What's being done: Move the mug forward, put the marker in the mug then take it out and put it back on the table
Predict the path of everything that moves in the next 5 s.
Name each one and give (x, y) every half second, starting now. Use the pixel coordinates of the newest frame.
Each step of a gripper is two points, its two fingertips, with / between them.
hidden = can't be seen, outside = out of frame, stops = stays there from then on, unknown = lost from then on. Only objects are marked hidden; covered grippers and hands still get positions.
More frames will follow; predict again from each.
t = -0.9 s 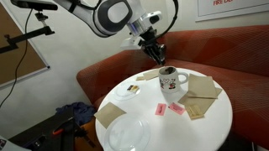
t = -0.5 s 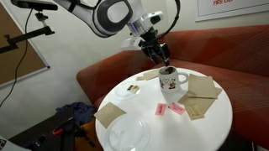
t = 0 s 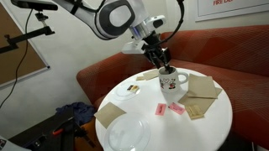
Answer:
black and white marker: (166, 79) (166, 79) (166, 79) (166, 79) (166, 79) (166, 79) (166, 78) (165, 75) (161, 63) (152, 54) (135, 60)
gripper: (168, 69)/(160, 68) (170, 71)/(162, 70) (171, 70)/(164, 69) (173, 72)/(166, 71) (174, 73)/(167, 72) (173, 74)/(170, 73) (173, 73)/(169, 73) (169, 67)/(166, 67) (163, 54)/(160, 55) (155, 44)/(152, 45) (137, 50)/(135, 51)

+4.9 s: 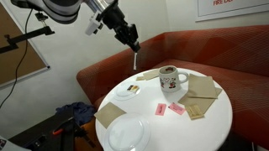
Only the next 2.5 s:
black and white marker: (136, 58) (132, 70) (136, 89) (144, 103) stops
gripper: (139, 49)/(136, 50) (136, 61)/(133, 61) (140, 84)/(138, 83) (146, 87)/(140, 86) (142, 67)/(134, 68) (137, 53)/(130, 56)

